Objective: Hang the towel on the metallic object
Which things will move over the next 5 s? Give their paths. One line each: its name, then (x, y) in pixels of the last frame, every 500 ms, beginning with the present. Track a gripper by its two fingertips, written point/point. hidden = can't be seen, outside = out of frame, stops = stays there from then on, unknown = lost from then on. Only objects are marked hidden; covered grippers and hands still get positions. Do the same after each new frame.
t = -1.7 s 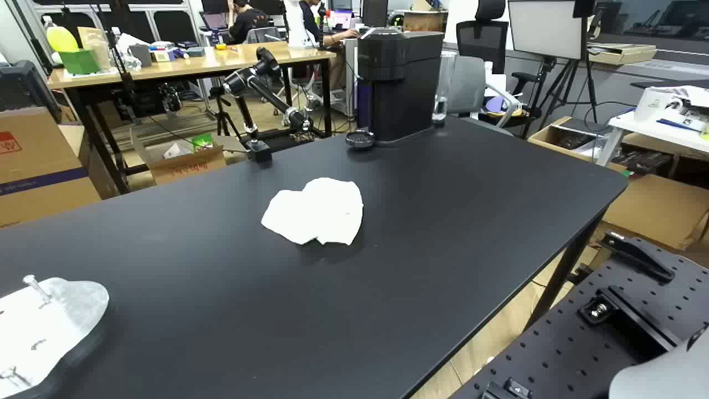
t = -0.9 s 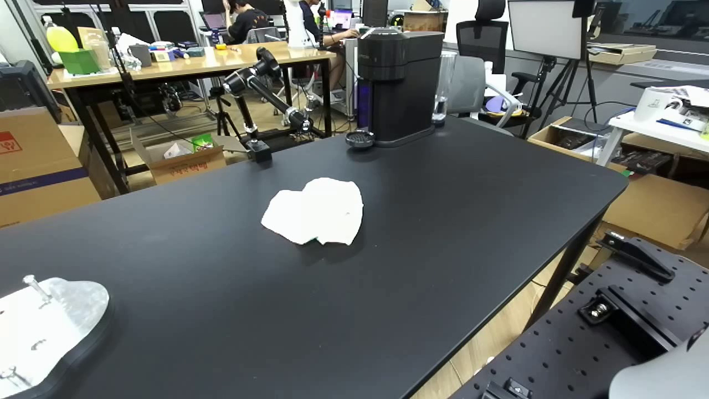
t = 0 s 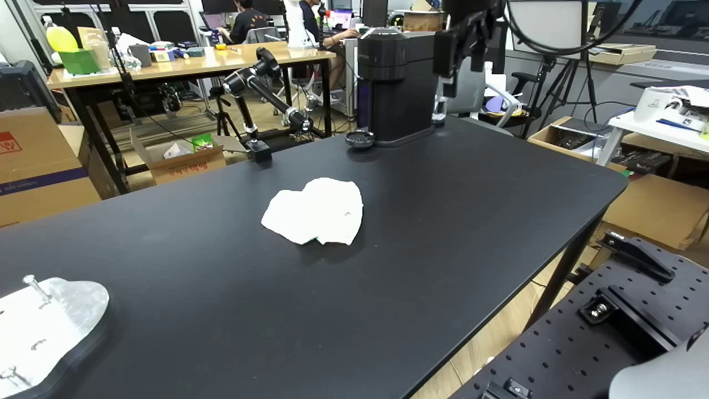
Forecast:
white towel with green pattern: (316, 212) (316, 212) (316, 212) (316, 212) (316, 212) (316, 212) (316, 213) (336, 202) (367, 144) (369, 76) (347, 79)
gripper: (473, 70)/(449, 94) (421, 116)/(393, 140) (388, 151)/(359, 175) (361, 178)/(333, 202) (354, 195)/(329, 220) (349, 201)/(333, 217) (342, 206)/(339, 209) (352, 179)/(351, 180) (374, 96)/(374, 96) outside outside

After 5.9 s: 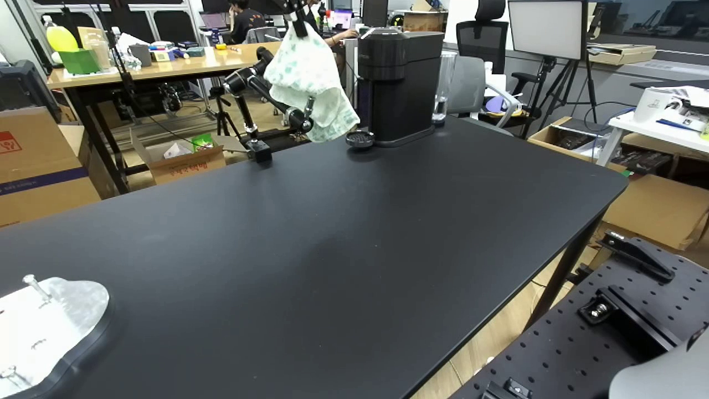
white towel with green pattern: (309, 83) (304, 108) (307, 118) (309, 120) (311, 119) (310, 119) (309, 120) (310, 126) stops
gripper: (303, 35)/(302, 35) (282, 71)/(281, 72) (281, 87)/(280, 87) (275, 106)/(274, 107) (276, 115)/(275, 116) (281, 124)/(280, 124) (288, 119)/(273, 130) (290, 107)/(258, 130) (285, 115)/(267, 128) (277, 120)/(277, 120) (278, 119)/(278, 119)

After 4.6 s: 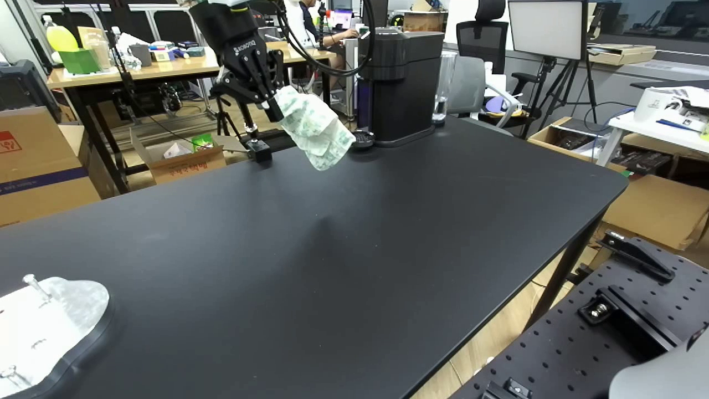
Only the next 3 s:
white towel with green pattern: (314, 127) (314, 127) (315, 125) (313, 121) (311, 119) (307, 118) (302, 117)
gripper: (277, 119)/(277, 120) (279, 120)/(278, 120) (284, 128)/(284, 128) (292, 151)/(291, 151) (289, 148)/(289, 149) (292, 124)/(279, 137) (283, 94)/(256, 120)

